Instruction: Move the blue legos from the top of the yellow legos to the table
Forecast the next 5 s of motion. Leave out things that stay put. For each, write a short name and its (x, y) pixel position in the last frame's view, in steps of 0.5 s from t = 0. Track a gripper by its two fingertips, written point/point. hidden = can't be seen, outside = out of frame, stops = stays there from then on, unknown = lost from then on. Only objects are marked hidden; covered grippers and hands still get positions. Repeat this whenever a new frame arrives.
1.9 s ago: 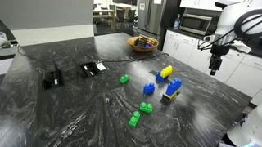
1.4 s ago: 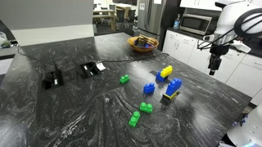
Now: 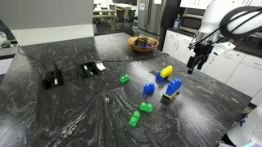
gripper: (198, 69)/(190, 73) (191, 74)/(178, 78) (191, 74)/(178, 78) (191, 74)/(177, 77) (186, 82)/(169, 81) (181, 83)/(164, 79) (181, 83)/(165, 79) (180, 85)/(165, 80) (180, 86)/(165, 81) (177, 87)/(166, 82) (174, 87)/(168, 85)

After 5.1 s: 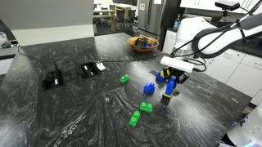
long blue lego block: (171, 86) (171, 84) (171, 83) (171, 81) (170, 80) (165, 84) (159, 92) (162, 104) (170, 112) (173, 114) (173, 115)
gripper: (174, 87)/(168, 85) (174, 86)/(168, 84) (173, 82)/(168, 80) (174, 82)/(168, 80) (173, 81)/(167, 78) (168, 82)/(162, 81) (161, 91)/(155, 92) (167, 103)/(163, 106) (176, 111)/(171, 114) (179, 112)/(174, 115) (181, 109)/(171, 115)

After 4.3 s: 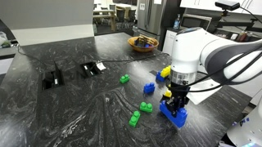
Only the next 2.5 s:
gripper: (178, 112)/(174, 115) (180, 111)/(173, 115) (182, 106)/(169, 113) (182, 94)/(168, 98) (185, 84)/(170, 85) (186, 83)/(172, 85)

